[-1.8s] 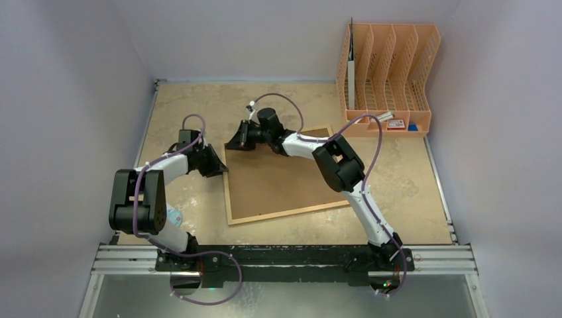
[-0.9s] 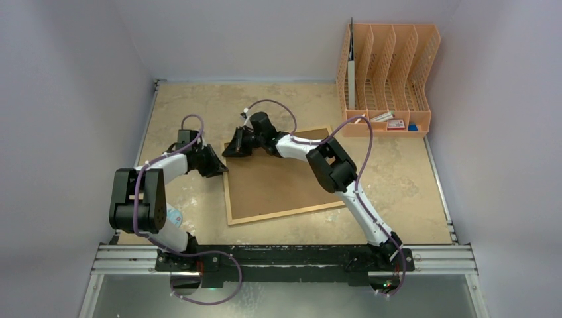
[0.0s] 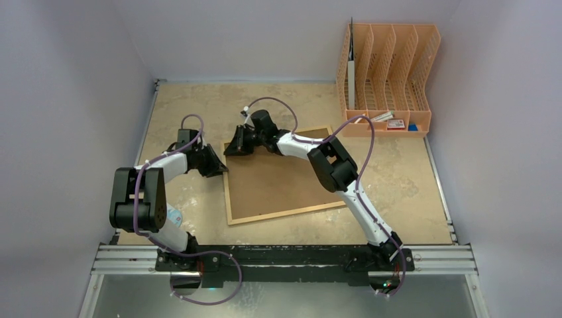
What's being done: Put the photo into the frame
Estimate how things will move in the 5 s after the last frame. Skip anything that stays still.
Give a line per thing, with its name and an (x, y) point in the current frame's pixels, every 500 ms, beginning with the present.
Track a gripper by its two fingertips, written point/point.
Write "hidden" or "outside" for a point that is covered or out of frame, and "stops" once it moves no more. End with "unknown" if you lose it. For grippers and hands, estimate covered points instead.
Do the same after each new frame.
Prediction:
wooden picture frame: (284, 173) (284, 173) (284, 173) (283, 174) (283, 174) (282, 174) (278, 175) (266, 171) (269, 166) stops
robot's left gripper: (223, 173)/(226, 171) (223, 173)/(226, 171) (223, 172)/(226, 170) (218, 159)/(227, 154) (226, 127)/(236, 124) (236, 138)/(244, 135) (227, 154)/(233, 151) (210, 183)/(219, 180) (227, 204)/(232, 201) (225, 185)/(235, 179) (226, 189)/(231, 186)
robot's right gripper: (226, 154)/(227, 154) (227, 154)/(229, 155) (228, 153)/(231, 153) (268, 118)/(273, 120) (291, 168)/(302, 169) (305, 209)/(323, 211) (303, 203)/(320, 206) (294, 173)/(309, 174) (291, 147)/(305, 148) (270, 146)/(286, 144) (245, 193)/(260, 187)

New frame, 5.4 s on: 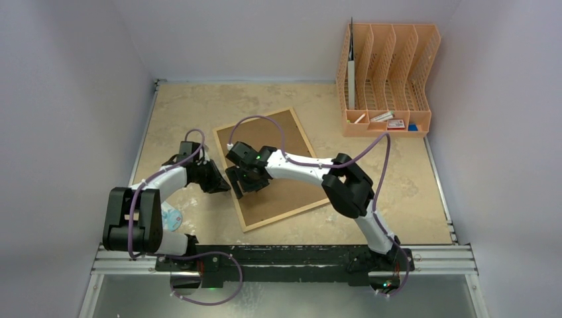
robot's left gripper: (228, 188)/(230, 187) (228, 187)/(229, 187) (228, 187)/(229, 187) (227, 187)/(228, 187) (223, 189)/(224, 188) (222, 189)/(223, 188) (220, 190)/(221, 189) (219, 185)/(225, 180) (220, 185)/(229, 179) (223, 181)/(231, 175) (218, 174)/(222, 171)
robot's right gripper: (239, 196)/(255, 189) (239, 197)/(255, 190) (239, 198)/(255, 191) (239, 199)/(255, 192) (240, 199)/(254, 193) (242, 202)/(255, 195) (240, 194)/(254, 187) (268, 148)/(287, 146) (309, 155)/(328, 156) (316, 165)/(332, 168) (310, 166)/(325, 168)

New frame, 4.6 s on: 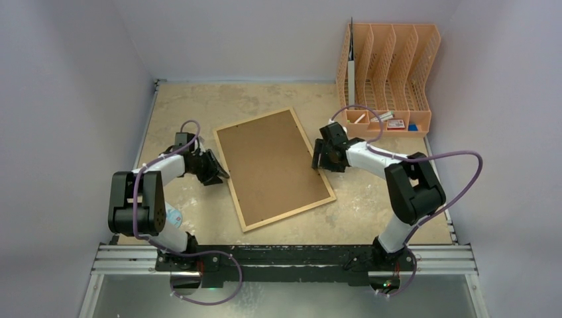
wooden picture frame: (271, 165) (271, 165) (271, 165) (273, 165) (278, 168) (292, 176) stops
robot's left gripper: (223, 180)/(228, 175) (219, 174)/(222, 171) (216, 168)/(221, 163) (215, 148)/(220, 144) (222, 149)/(224, 148) (237, 164)/(238, 163) (238, 169)/(239, 169) stops
robot's right gripper: (314, 167)/(330, 169) (308, 166)/(323, 167) (305, 168)/(319, 168) (310, 156)/(325, 156) (281, 150)/(296, 148) (248, 154)/(262, 150) (240, 152)/(254, 146) stops

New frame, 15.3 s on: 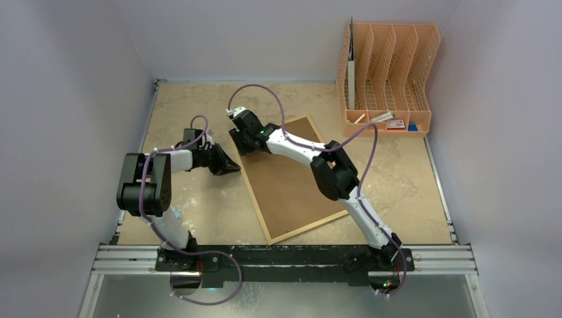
robot's left gripper: (238, 169)/(239, 168) (238, 169)/(239, 168) (238, 169)/(239, 168) (238, 169)/(239, 168) (238, 169)/(239, 168) (238, 169)/(239, 168) (237, 169)/(238, 168) (231, 173)/(233, 172) (225, 171)/(227, 169) (212, 177)/(217, 172) (209, 180)/(215, 174)
robot's right gripper: (243, 150)/(253, 145) (242, 153)/(252, 146) (241, 154)/(253, 146) (243, 154)/(253, 147) (244, 156)/(254, 150) (245, 157)/(248, 155) (245, 157)/(245, 157) (250, 152)/(252, 151) (259, 173)/(271, 168) (253, 200)/(265, 191) (239, 201)/(252, 191)

